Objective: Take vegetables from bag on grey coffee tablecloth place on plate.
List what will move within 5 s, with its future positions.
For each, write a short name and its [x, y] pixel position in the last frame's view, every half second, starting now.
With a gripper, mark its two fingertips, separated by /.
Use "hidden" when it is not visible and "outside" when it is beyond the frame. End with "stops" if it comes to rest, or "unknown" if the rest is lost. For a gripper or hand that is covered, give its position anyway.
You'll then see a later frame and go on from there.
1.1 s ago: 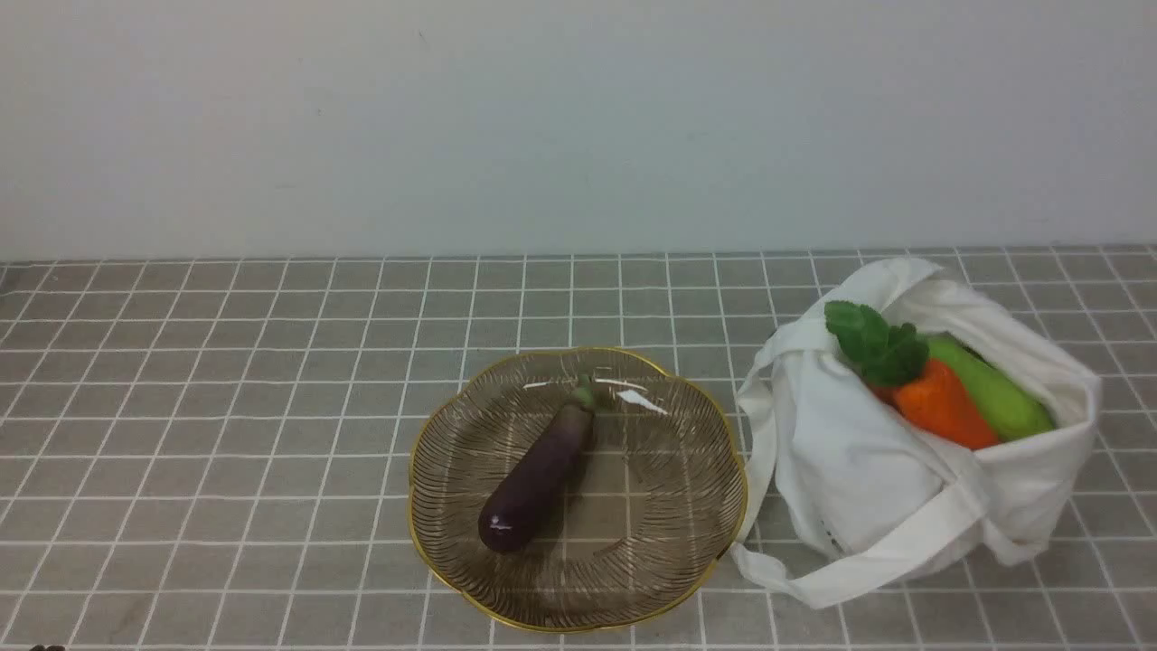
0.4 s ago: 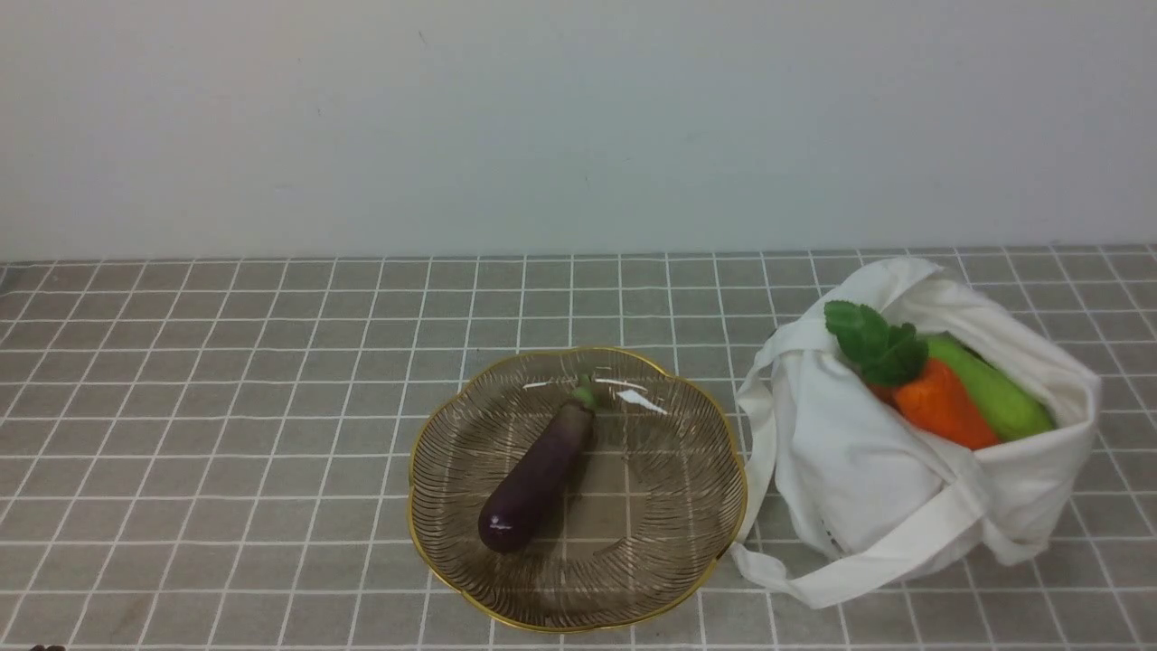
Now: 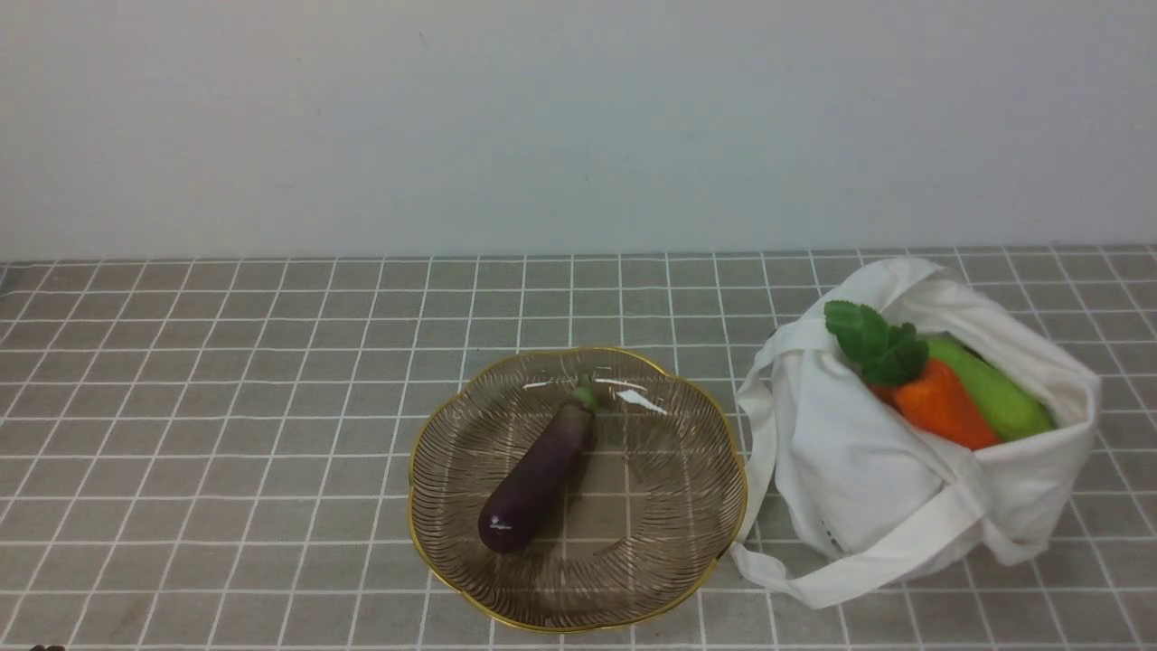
orange carrot with green leaves: [924, 385] [924, 385] [924, 385] [924, 385] [924, 385] [949, 359] [984, 324] [897, 220] [682, 274] [576, 433] [585, 520]
robot's right gripper: outside outside outside outside [960, 384]/[966, 381] [902, 394]/[964, 358] [915, 392]/[955, 369] [969, 132]/[1023, 116] [546, 328]/[577, 284] [561, 461]/[582, 421] [551, 479]/[595, 414]

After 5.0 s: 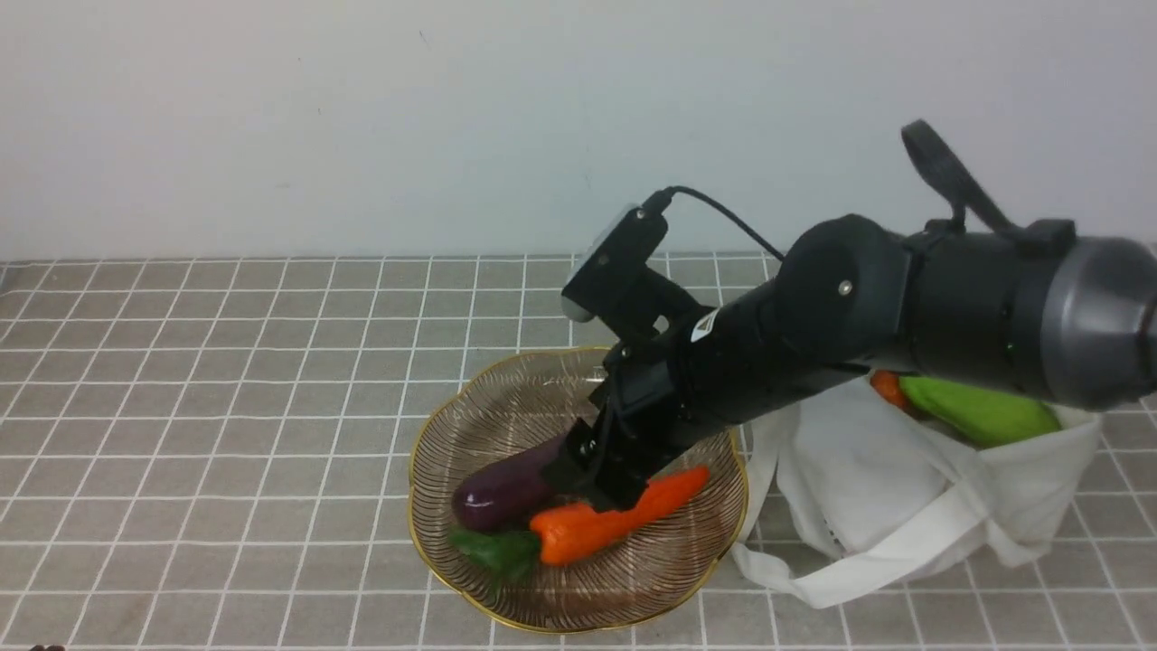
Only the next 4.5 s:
robot's right gripper: [551, 475]/[595, 410] [833, 72]/[849, 56] outside outside outside outside outside outside stops

